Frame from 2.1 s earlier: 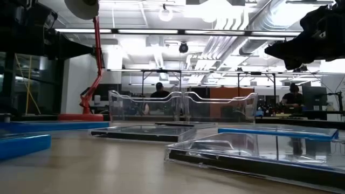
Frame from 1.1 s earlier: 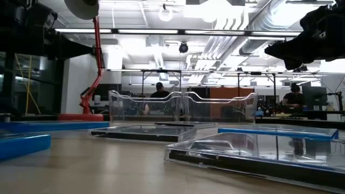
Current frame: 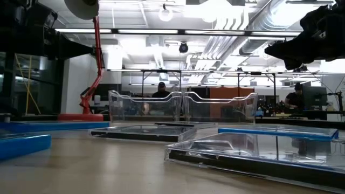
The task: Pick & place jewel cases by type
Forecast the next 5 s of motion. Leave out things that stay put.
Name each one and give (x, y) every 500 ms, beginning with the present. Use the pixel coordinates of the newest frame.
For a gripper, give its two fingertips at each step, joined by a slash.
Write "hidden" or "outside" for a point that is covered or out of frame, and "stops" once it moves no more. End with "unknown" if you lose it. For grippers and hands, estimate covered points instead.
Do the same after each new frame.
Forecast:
robot's left gripper: (94, 46)/(94, 46) (94, 47)/(94, 47) (94, 46)/(94, 46) (94, 45)/(94, 45) (93, 18)/(93, 17) (109, 26)/(109, 16) (133, 63)/(137, 51) (143, 93)/(150, 82) (146, 109)/(154, 99) (162, 110)/(170, 99) (151, 119)/(160, 110)
robot's right gripper: (266, 51)/(266, 51) (266, 51)/(266, 51) (266, 49)/(266, 49) (266, 37)/(266, 37) (267, 24)/(267, 24) (258, 9)/(258, 9) (257, 28)/(257, 28) (267, 62)/(267, 62) (245, 85)/(245, 85) (247, 94)/(247, 94) (234, 103)/(235, 103)

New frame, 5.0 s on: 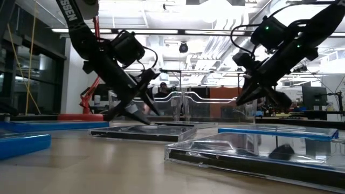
clear jewel case with black tray: (186, 124) (186, 124) (186, 124) (186, 124) (186, 124) (186, 124) (188, 124) (192, 125) (194, 125) (194, 125) (199, 121)
robot's left gripper: (151, 119)/(160, 110) (147, 121)/(157, 113) (147, 121)/(157, 113) (146, 120)/(156, 113) (151, 124)/(162, 117) (158, 124)/(168, 118) (159, 125)/(169, 119) (165, 123)/(175, 114) (167, 120)/(176, 111) (166, 120)/(174, 112) (183, 106)/(190, 94)
robot's right gripper: (234, 103)/(235, 103) (226, 105)/(233, 112) (218, 113)/(228, 124) (208, 117)/(219, 127) (213, 123)/(225, 132) stops

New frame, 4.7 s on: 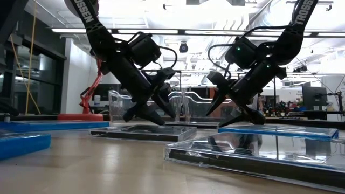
clear jewel case with black tray: (194, 125) (202, 119) (207, 112) (206, 113) (204, 115) (202, 120) (199, 124) (196, 125) (192, 117) (191, 110) (194, 114)
robot's left gripper: (168, 120)/(177, 111) (183, 105)/(191, 93) (193, 91)/(198, 79) (192, 92)/(198, 80) (191, 94)/(197, 81) (176, 113)/(184, 104) (176, 113)/(184, 104) (168, 120)/(177, 112) (168, 120)/(176, 112) (171, 118)/(179, 109) (171, 118)/(179, 109)
robot's right gripper: (212, 124)/(225, 135) (212, 124)/(224, 134) (210, 121)/(221, 132) (209, 121)/(221, 132) (211, 123)/(220, 131) (213, 125)/(219, 131) (215, 127)/(217, 128) (214, 126)/(214, 126) (208, 108)/(208, 108) (207, 90)/(207, 90) (203, 83)/(203, 83)

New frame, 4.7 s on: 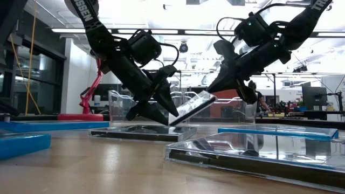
clear jewel case with black tray: (191, 109) (196, 118) (199, 125) (199, 125) (199, 125) (199, 125) (199, 125) (198, 125) (196, 123) (194, 117) (191, 108)
robot's left gripper: (171, 118)/(179, 110) (171, 118)/(179, 109) (174, 114)/(183, 106) (165, 122)/(175, 114) (165, 129)/(176, 120) (166, 129)/(177, 120) (166, 129)/(177, 120) (170, 126)/(180, 117) (169, 131)/(180, 121) stops
robot's right gripper: (207, 90)/(207, 90) (202, 80)/(202, 80) (210, 95)/(210, 95) (225, 111)/(225, 111) (226, 111)/(226, 111) (232, 119)/(232, 119) (228, 128)/(228, 128) (223, 131)/(223, 131) (217, 126)/(217, 126) (211, 106)/(211, 106) (207, 92)/(207, 92)

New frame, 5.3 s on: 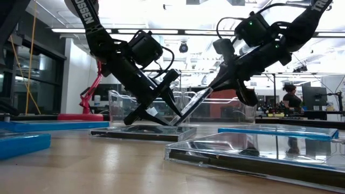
clear jewel case with black tray: (191, 107) (192, 108) (195, 106) (196, 103) (196, 101) (187, 69) (186, 23) hidden hidden hidden hidden
robot's left gripper: (170, 131)/(181, 122) (172, 131)/(182, 121) (179, 125)/(189, 115) (179, 125)/(189, 116) (176, 113)/(184, 104) (175, 82)/(182, 74) (188, 30)/(191, 18) outside outside outside outside
robot's right gripper: (205, 89)/(205, 89) (202, 84)/(207, 93) (194, 90)/(198, 100) (193, 95)/(195, 99) (194, 92)/(195, 93) (194, 63)/(195, 63) (205, 16)/(205, 16) outside outside outside outside

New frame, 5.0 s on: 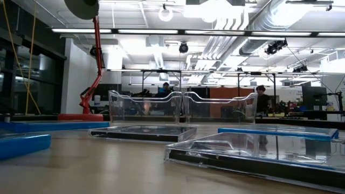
clear jewel case with black tray: hidden hidden hidden hidden hidden hidden hidden hidden (189, 34) (208, 48) (215, 71)
robot's right gripper: outside outside outside outside outside outside outside (194, 6)/(194, 6) (196, 34)/(196, 34) (217, 48)/(217, 48) (224, 69)/(224, 69)

